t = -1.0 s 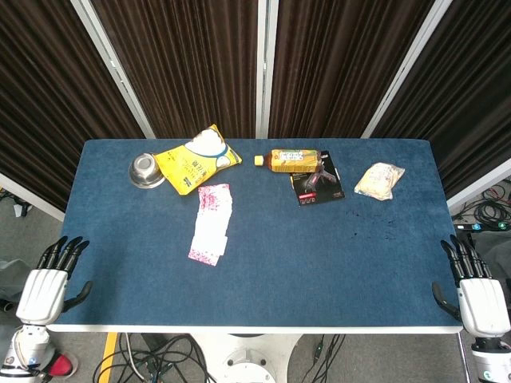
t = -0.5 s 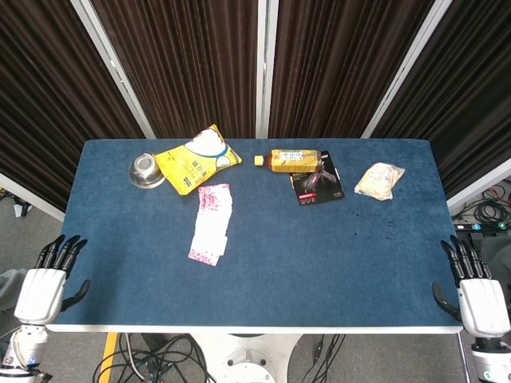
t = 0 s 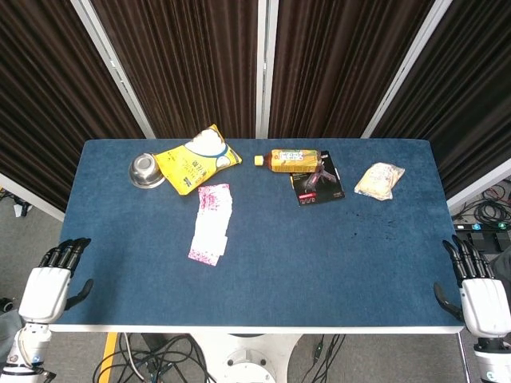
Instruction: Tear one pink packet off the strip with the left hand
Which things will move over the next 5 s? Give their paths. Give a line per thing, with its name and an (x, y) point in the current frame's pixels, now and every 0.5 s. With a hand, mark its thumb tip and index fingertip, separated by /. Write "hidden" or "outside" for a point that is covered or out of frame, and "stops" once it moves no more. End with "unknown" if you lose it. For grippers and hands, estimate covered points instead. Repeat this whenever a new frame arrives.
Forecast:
pink patterned packet: (204, 253) (204, 253) (204, 253) (204, 253) (204, 253) (203, 252) (184, 248) (154, 242) stops
left robot hand: (92, 280)/(90, 239) (102, 273)/(110, 239) (150, 280)/(166, 252) (183, 280)/(202, 256) (191, 277)/(209, 255) (189, 277)/(205, 254) (172, 274)/(185, 250) (144, 267)/(154, 243) (172, 268)/(185, 241) (190, 270)/(206, 246) (187, 272)/(203, 247)
right robot hand: (436, 283)/(444, 241) (434, 283)/(442, 240) (432, 281)/(440, 238) (428, 281)/(436, 238) stops

